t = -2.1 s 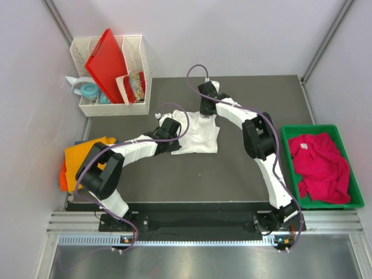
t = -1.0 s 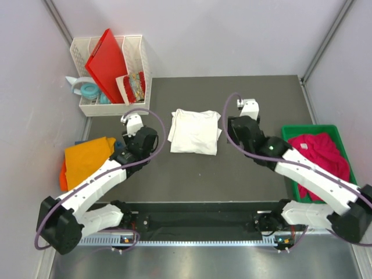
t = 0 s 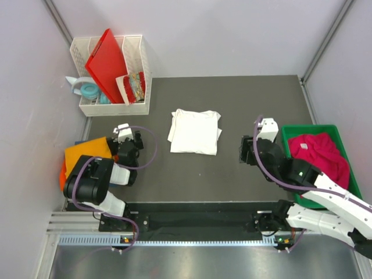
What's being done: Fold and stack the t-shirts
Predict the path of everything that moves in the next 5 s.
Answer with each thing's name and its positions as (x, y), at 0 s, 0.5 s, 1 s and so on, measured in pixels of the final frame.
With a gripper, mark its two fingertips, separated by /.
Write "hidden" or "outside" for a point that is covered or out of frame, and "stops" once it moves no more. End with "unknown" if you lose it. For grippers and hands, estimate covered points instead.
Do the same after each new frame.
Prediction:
robot's left gripper: (116, 140)/(135, 136) (118, 139)/(137, 134) (118, 138)/(137, 134) (118, 138)/(137, 134) (123, 117)/(142, 116) (148, 117)/(166, 122) (154, 130)/(169, 135) (156, 127)/(173, 130) (160, 130)/(177, 131) (167, 134)/(184, 136) (174, 134)/(186, 136)
robot's right gripper: (241, 147)/(255, 146) (233, 146)/(248, 143) (222, 135)/(237, 133) (224, 114)/(240, 115) (224, 124)/(238, 125) (209, 129)/(221, 128) (204, 122)/(206, 122) (200, 123)/(202, 123) (202, 133)/(203, 133) stops

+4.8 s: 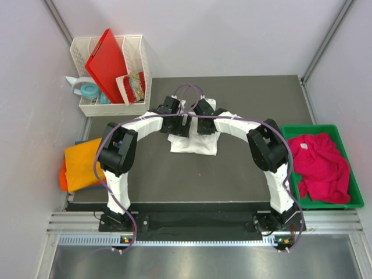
white t-shirt: (195, 132) (194, 133) (194, 133) (169, 132) (143, 132) (124, 146) (114, 146) (102, 145) (91, 150) stops
robot's left gripper: (172, 133)/(188, 136) (181, 135)/(182, 135) (180, 131)/(181, 132) (169, 127)/(169, 127) (138, 125)/(139, 125) (117, 145)/(118, 145) (102, 144)/(103, 144) (88, 145)/(89, 145) (71, 159)/(72, 158) (73, 160)/(74, 159) (58, 150)/(75, 145)
robot's right gripper: (202, 133)/(203, 133) (201, 133)/(203, 133) (200, 108)/(218, 110) (218, 117)/(237, 120) (218, 128)/(236, 130) (216, 136)/(234, 138) (216, 142)/(234, 144) (218, 144)/(236, 145) (213, 149)/(231, 150) (206, 149)/(223, 149) (202, 149)/(219, 149)

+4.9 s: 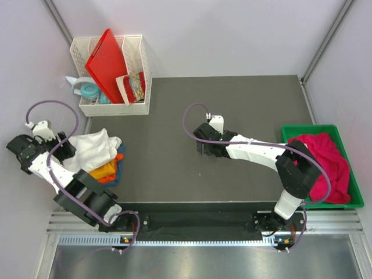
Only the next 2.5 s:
robot's left gripper: (60, 153)/(75, 149) (87, 142)/(95, 141) (106, 160)/(106, 160) (109, 174)/(109, 174) (90, 123)/(110, 127) (137, 123)/(155, 130)

